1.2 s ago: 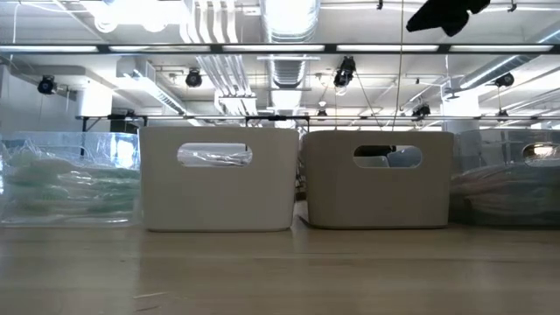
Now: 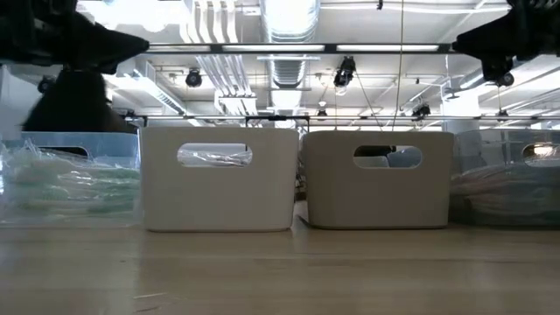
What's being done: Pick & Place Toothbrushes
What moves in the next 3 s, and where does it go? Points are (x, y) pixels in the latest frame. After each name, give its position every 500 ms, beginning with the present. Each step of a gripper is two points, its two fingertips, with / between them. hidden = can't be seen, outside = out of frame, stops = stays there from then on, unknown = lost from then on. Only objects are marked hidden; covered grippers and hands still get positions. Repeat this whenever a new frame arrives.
robot's left gripper: (148, 41)/(144, 39) (139, 61)/(135, 60) (139, 66)/(135, 65) stops
robot's right gripper: (456, 42)/(452, 47) (457, 45)/(451, 53) (458, 45)/(450, 55) (455, 54)/(446, 65) (450, 71)/(440, 81) (448, 79)/(440, 86) (446, 80)/(441, 85)

